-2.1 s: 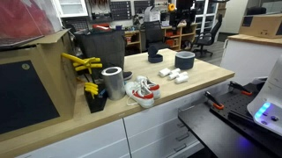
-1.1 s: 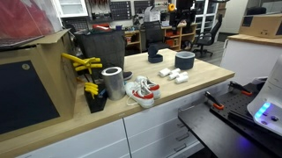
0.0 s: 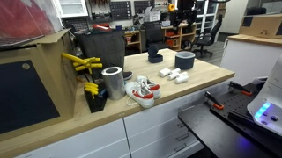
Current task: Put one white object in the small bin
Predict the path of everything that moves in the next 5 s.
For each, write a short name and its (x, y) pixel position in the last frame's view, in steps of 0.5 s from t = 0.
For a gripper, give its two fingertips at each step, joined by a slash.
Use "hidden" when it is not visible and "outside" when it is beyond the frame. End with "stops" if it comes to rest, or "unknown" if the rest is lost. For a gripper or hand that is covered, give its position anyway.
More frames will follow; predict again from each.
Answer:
gripper: (187, 32)/(176, 34) (187, 37)/(174, 38) (176, 38)/(164, 39) (176, 40)/(164, 41) (176, 47)/(163, 47) (179, 55)/(166, 53) (178, 63)/(166, 62) (174, 65)/(162, 64) (171, 69)/(160, 67) (169, 71)/(161, 70) (166, 71)/(162, 70)

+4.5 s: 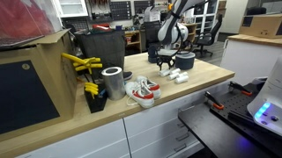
gripper: (169, 71)/(161, 70) (165, 70)/(162, 70) (164, 69)/(161, 68) (167, 67)/(164, 66) (169, 63)/(162, 62) (166, 60)/(155, 57) (173, 65)/(162, 63) (177, 67)/(165, 65) (175, 66)/(164, 65) (172, 67)/(161, 65) (166, 68)/(161, 67)

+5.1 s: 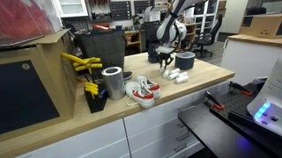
white plastic bottle: (163, 68) (162, 60) (161, 51) (172, 49) (182, 48) (189, 49) (188, 53) (186, 55) hidden hidden hidden
gripper: (165, 68)/(162, 68) (167, 66)/(164, 66) (164, 51)/(160, 51) (174, 41)/(171, 40) (186, 43)/(183, 42) (193, 49)/(190, 49) (190, 54)/(187, 53) (188, 55)/(182, 53) (183, 43)/(171, 41) (173, 44)/(159, 43) (169, 48)/(155, 48)

